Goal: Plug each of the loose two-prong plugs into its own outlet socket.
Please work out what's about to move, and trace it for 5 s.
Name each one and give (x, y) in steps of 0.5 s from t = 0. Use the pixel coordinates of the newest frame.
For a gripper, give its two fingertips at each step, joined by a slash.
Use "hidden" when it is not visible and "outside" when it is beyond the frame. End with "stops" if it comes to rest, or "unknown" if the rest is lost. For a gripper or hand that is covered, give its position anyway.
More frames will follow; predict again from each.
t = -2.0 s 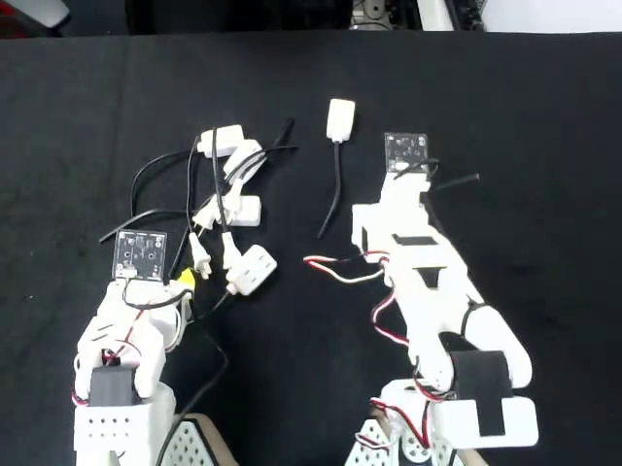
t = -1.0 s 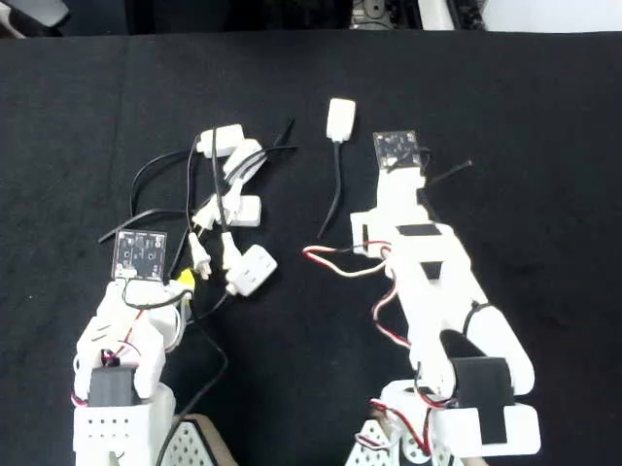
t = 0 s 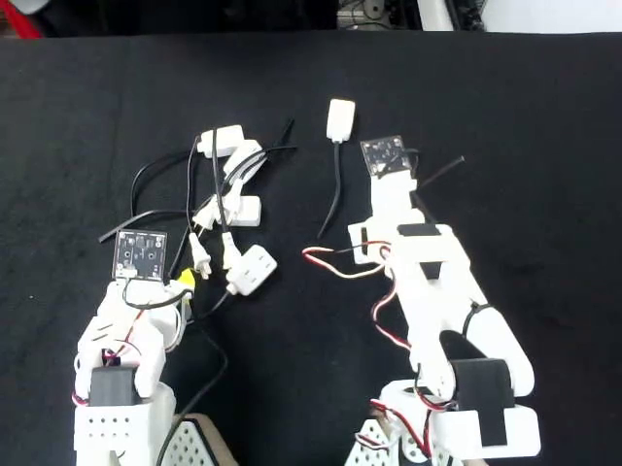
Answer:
left gripper: (189, 271)/(179, 274) (189, 271)/(179, 274) (189, 271)/(179, 274) (189, 271)/(179, 274) (189, 271)/(179, 274) (191, 270)/(181, 272) (205, 264)/(194, 265) (237, 272)/(223, 267) (256, 298)/(232, 279) (259, 305)/(230, 280) (259, 289)/(235, 274)
right gripper: (394, 245)/(407, 242) (394, 245)/(407, 242) (395, 245)/(408, 241) (395, 243)/(409, 240) (399, 236)/(412, 233) (403, 234)/(417, 230) (412, 247)/(424, 242) (414, 254)/(426, 248) stops

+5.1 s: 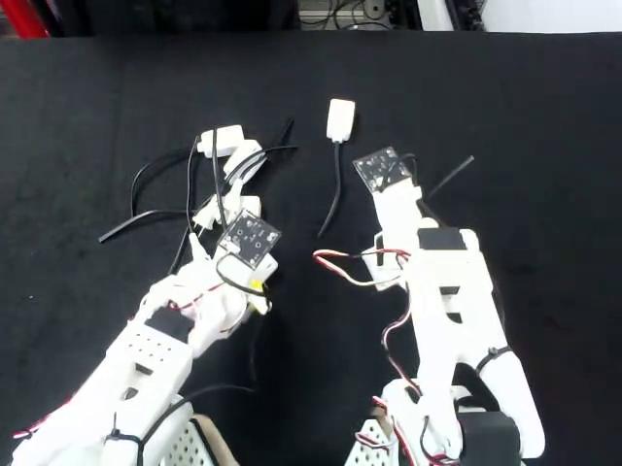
white outlet socket with black cord: (251, 271) (255, 266) (257, 263) (259, 261) (259, 261) hidden hidden (259, 261) (259, 261) hidden hidden
left gripper: (259, 284)/(236, 273) (254, 279)/(239, 270) (260, 284)/(240, 271) (269, 292)/(240, 272) (265, 293)/(242, 278) (248, 292)/(239, 284) (238, 295)/(226, 288) (225, 300)/(208, 291) (224, 315)/(208, 302) (197, 339)/(187, 328) (172, 343)/(164, 331)

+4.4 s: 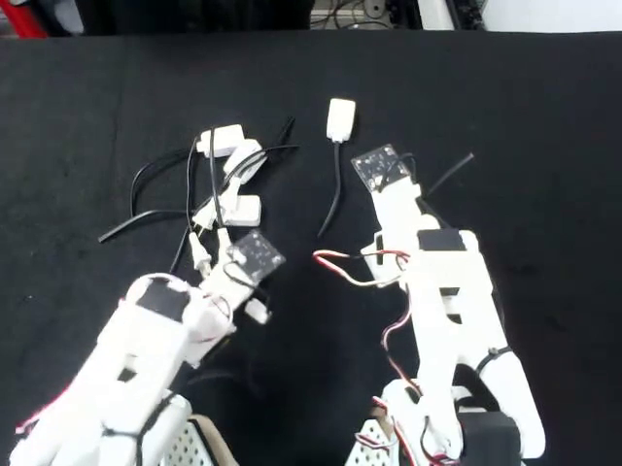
left gripper: (202, 338)/(191, 327) (177, 342)/(169, 330) (152, 346)/(146, 333) (165, 335)/(157, 320) (209, 321)/(194, 303) (224, 311)/(205, 293) (225, 311)/(205, 292) (235, 312)/(217, 293) (245, 312)/(230, 294) (242, 316)/(224, 295) (222, 321)/(197, 296)

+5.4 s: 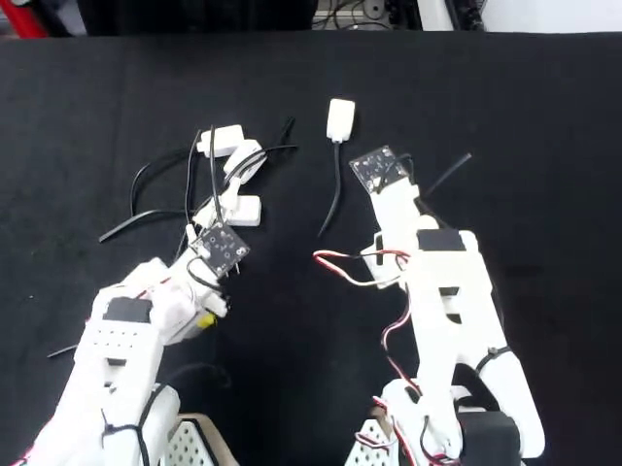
white outlet socket with black cord: (198, 309) hidden hidden (282, 317) (276, 309) (271, 302) (267, 297) (268, 292) stops
left gripper: (212, 321)/(190, 298) (212, 304)/(193, 293) (250, 314)/(231, 300) (289, 323)/(269, 306) (293, 314)/(273, 297) (291, 306)/(268, 288) (283, 300)/(263, 284) (271, 307)/(251, 290) (263, 313)/(245, 295) (265, 314)/(248, 296) (270, 313)/(252, 295)

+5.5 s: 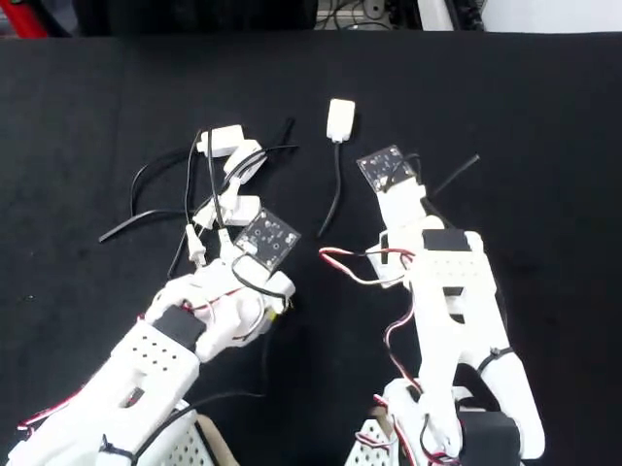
white outlet socket with black cord: (268, 291) (268, 291) (268, 291) (268, 291) (268, 291) (268, 291) (268, 291) (268, 291) (268, 291) (264, 297) (255, 312)
left gripper: (275, 313)/(257, 294) (241, 292)/(223, 280) (208, 271)/(190, 266) (181, 277)/(166, 276) (161, 299)/(150, 297) (162, 305)/(152, 303) stops
right gripper: (416, 253)/(429, 248) (415, 253)/(427, 247) (414, 252)/(426, 246) (387, 252)/(400, 246) (333, 264)/(345, 255) (298, 282)/(309, 271) (297, 281)/(309, 270) (296, 280)/(308, 268) (293, 281)/(306, 269) (285, 289)/(299, 275) (274, 304)/(288, 289)

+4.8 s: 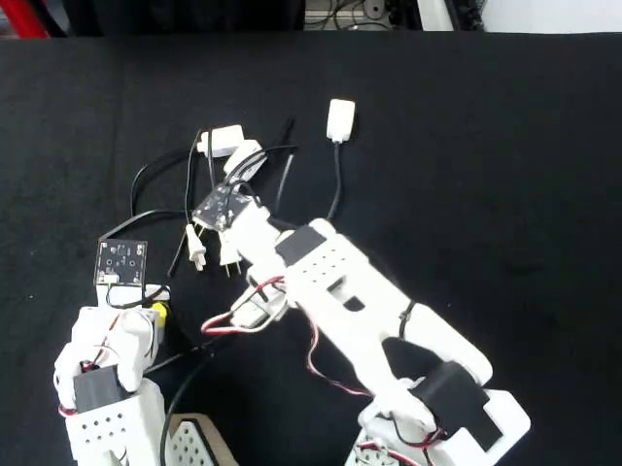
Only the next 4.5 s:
white outlet socket with black cord: (257, 307) (256, 321) (257, 330) (283, 324) (373, 294) (453, 272) (469, 274) (486, 275) (496, 276) hidden
left gripper: (162, 307)/(152, 305) (162, 307)/(152, 305) (162, 304)/(151, 302) (161, 301)/(150, 299) (160, 300)/(150, 298) (160, 300)/(150, 298) (160, 300)/(149, 298) (160, 299)/(149, 297) (157, 292)/(147, 291) (153, 275)/(142, 276)
right gripper: (277, 298)/(291, 283) (275, 312)/(288, 297) (273, 322)/(284, 306) (299, 316)/(309, 301) (391, 288)/(403, 276) (473, 271)/(488, 264) (491, 272)/(505, 267) (508, 273)/(522, 269) (497, 272)/(510, 267) (443, 266)/(455, 257)

